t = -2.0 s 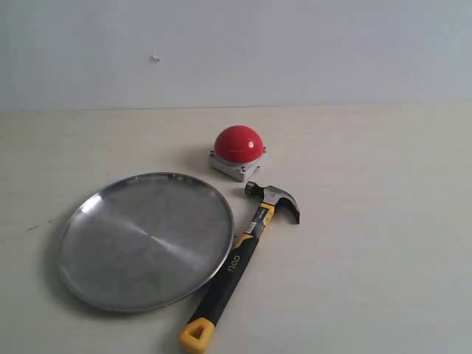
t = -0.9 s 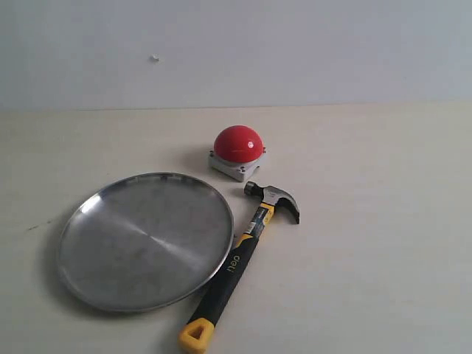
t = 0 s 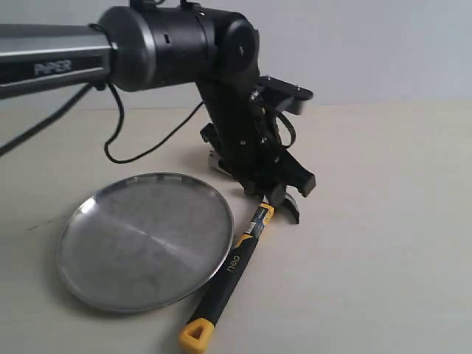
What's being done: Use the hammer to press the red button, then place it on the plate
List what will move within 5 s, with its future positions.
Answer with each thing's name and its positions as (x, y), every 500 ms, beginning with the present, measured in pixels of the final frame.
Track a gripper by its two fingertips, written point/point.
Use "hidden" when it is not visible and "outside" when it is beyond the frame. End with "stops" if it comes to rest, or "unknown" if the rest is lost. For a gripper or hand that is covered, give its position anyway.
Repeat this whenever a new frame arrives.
black and yellow claw hammer: (235, 263) (235, 263) (235, 263) (225, 254) (223, 226) (236, 177) (193, 127) (151, 109) (145, 108) (139, 106) (136, 105)
round metal plate: (145, 241) (145, 241) (145, 241) (128, 233) (116, 227) stops
robot's left gripper: (257, 193)/(282, 207) (261, 208)/(292, 226) (245, 216)/(274, 233) (247, 222)/(270, 236) (268, 203)/(284, 211) (285, 119)/(306, 124) (195, 54)/(220, 56) (124, 41)/(149, 40) (117, 40)/(142, 37) stops

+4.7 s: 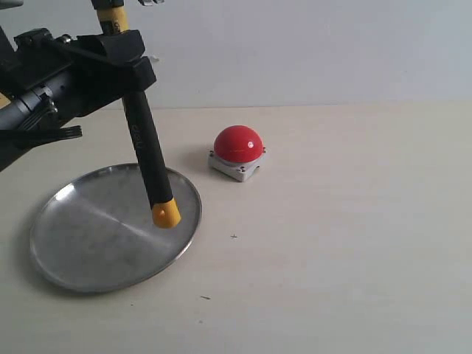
black and yellow claw hammer: (136, 105) (136, 105) (136, 105) (136, 105) (137, 105) (139, 105) (140, 105) (141, 105) (142, 103) (144, 92) (174, 73)
robot's left gripper: (117, 40)/(142, 38) (117, 40)/(142, 38) (117, 41)/(142, 37) (116, 40)/(141, 37) (116, 40)/(141, 37) (119, 40)/(143, 36) (120, 41)/(144, 37) (120, 42)/(145, 38) (124, 39)/(148, 36) (105, 21)/(164, 15) (103, 18)/(166, 16)
robot's right gripper: outside outside (427, 79)/(427, 79) (264, 167)/(264, 167) (160, 179)/(202, 153) (113, 167)/(153, 136) (118, 169)/(157, 140) (135, 166)/(152, 155) (127, 167)/(143, 157) (123, 147)/(138, 143) (146, 105)/(160, 108)

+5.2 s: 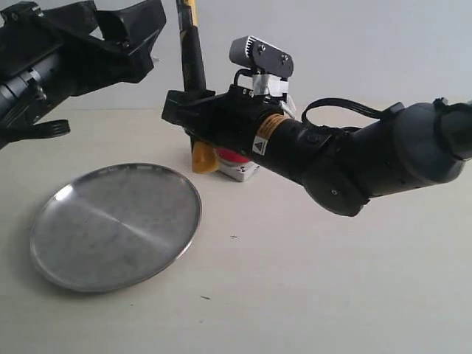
black and yellow claw hammer: (194, 65) (228, 54) (244, 60) (260, 66) (273, 77) (275, 108) (280, 141) (284, 160) (287, 100) (281, 91) (278, 145)
robot's left gripper: (96, 7)/(162, 8) (32, 19)/(108, 44) (27, 126)/(55, 133) (70, 169)/(71, 170) outside outside stops
robot's right gripper: (164, 97)/(179, 100) (207, 89)/(225, 88) (260, 109)/(279, 102) (267, 112)/(286, 104) (272, 118)/(290, 110) (280, 163)/(296, 157) (277, 181)/(293, 177) (277, 199)/(292, 194) (272, 138)/(288, 134) (271, 121)/(288, 117) (270, 202)/(285, 198)

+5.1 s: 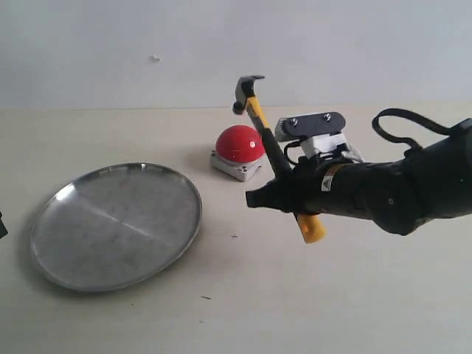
black and yellow claw hammer: (278, 158) (269, 85) (213, 96) (173, 92) (122, 112) (117, 165) (100, 186) (102, 188) (117, 202) (123, 209) (126, 209)
robot's right gripper: (269, 188)/(284, 185) (247, 121)/(264, 120) (193, 135)/(207, 136) (151, 115)/(166, 117) (113, 174)/(129, 175) (97, 202)/(114, 199) (80, 215)/(97, 215) (85, 217)/(101, 219) (104, 235)/(120, 236) (110, 237)/(125, 238) (111, 238)/(127, 239)

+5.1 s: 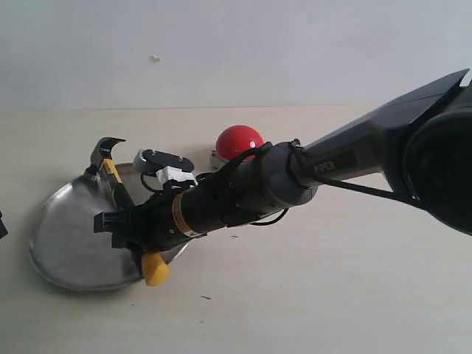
black and yellow claw hammer: (126, 209) (131, 226) (130, 232) stops
robot's right gripper: (113, 238)/(130, 238) (109, 240)/(135, 239) (100, 232)/(139, 222) (74, 183)/(101, 176) (212, 167)/(212, 166) (405, 158)/(405, 158) (471, 143)/outside outside outside outside outside

